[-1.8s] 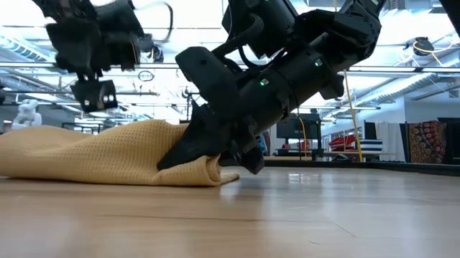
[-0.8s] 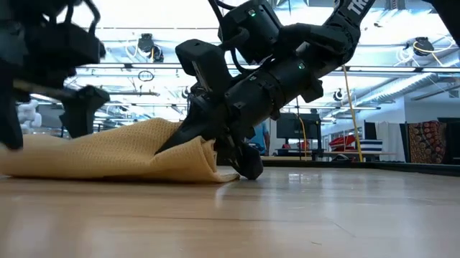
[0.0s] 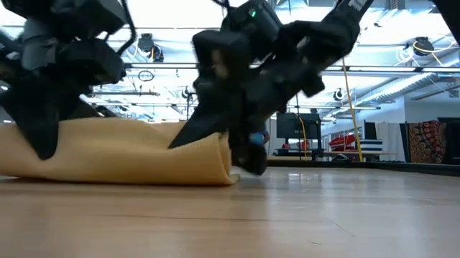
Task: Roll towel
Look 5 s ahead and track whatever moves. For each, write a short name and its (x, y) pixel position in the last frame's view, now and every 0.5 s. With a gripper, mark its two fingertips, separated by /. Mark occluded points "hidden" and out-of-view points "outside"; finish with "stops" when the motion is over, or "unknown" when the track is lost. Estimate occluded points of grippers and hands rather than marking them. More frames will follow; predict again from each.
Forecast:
yellow waffle-weave towel: (111, 153) (111, 146) (108, 150) (109, 151) (114, 152) (126, 154) (129, 155) (135, 162) (140, 164) (144, 164) (148, 164)
robot's left gripper: (52, 160)/(46, 158) (57, 123)/(55, 119) (42, 152)/(40, 148) (44, 134)/(43, 129) (84, 150)/(82, 120) (118, 120)/(121, 83) (94, 82)/(77, 63) (104, 154)/(103, 154) (121, 120)/(120, 120) (119, 161)/(118, 161) (130, 141)/(130, 140)
robot's right gripper: (171, 151)/(177, 163) (209, 47)/(216, 87) (162, 76)/(189, 109) (143, 111)/(155, 124) (165, 146)/(165, 146) (170, 152)/(170, 152) (173, 156)/(173, 156) (178, 163)/(178, 163) (182, 167)/(182, 167) (192, 125)/(192, 125) (143, 98)/(143, 98)

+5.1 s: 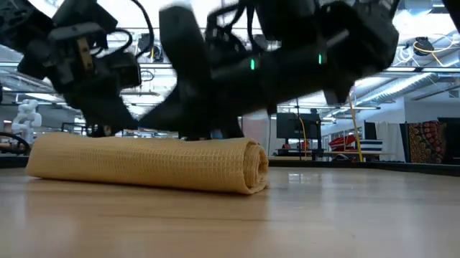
yellow waffle-weave towel: (149, 164) (148, 166) (147, 166) (167, 167) stops
robot's left gripper: (133, 130)/(133, 129) (141, 51)/(140, 49) (121, 166)/(120, 165) (138, 118)/(137, 117) (124, 68)/(123, 67) (90, 109)/(89, 108) outside outside outside (124, 20)/(124, 20) (106, 41)/(106, 41)
robot's right gripper: (140, 117)/(140, 117) (145, 165)/(145, 165) (152, 180)/(152, 180) (181, 149)/(181, 149) (211, 106)/(211, 106) (220, 140)/(220, 140) outside outside outside (362, 8)/(362, 8) (361, 51)/(361, 51)

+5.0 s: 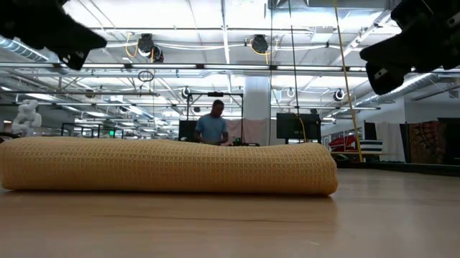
robot's left gripper: (106, 41)/(106, 41) (94, 59)/(94, 59) (85, 14)/(85, 14) (79, 11)/(79, 11) (80, 31)/(80, 31) (107, 44)/(107, 44) (127, 52)/(127, 52) (128, 48)/(128, 48) (124, 75)/(124, 75) (119, 76)/(119, 76) (117, 69)/(117, 69)
robot's right gripper: (361, 51)/(361, 51) (365, 62)/(365, 62) (357, 69)/(357, 69) (377, 37)/(377, 37) (383, 45)/(383, 45) (395, 43)/(395, 43) (385, 50)/(385, 50) (376, 56)/(376, 56) (376, 56)/(376, 56) (372, 60)/(372, 60) (372, 60)/(372, 60)

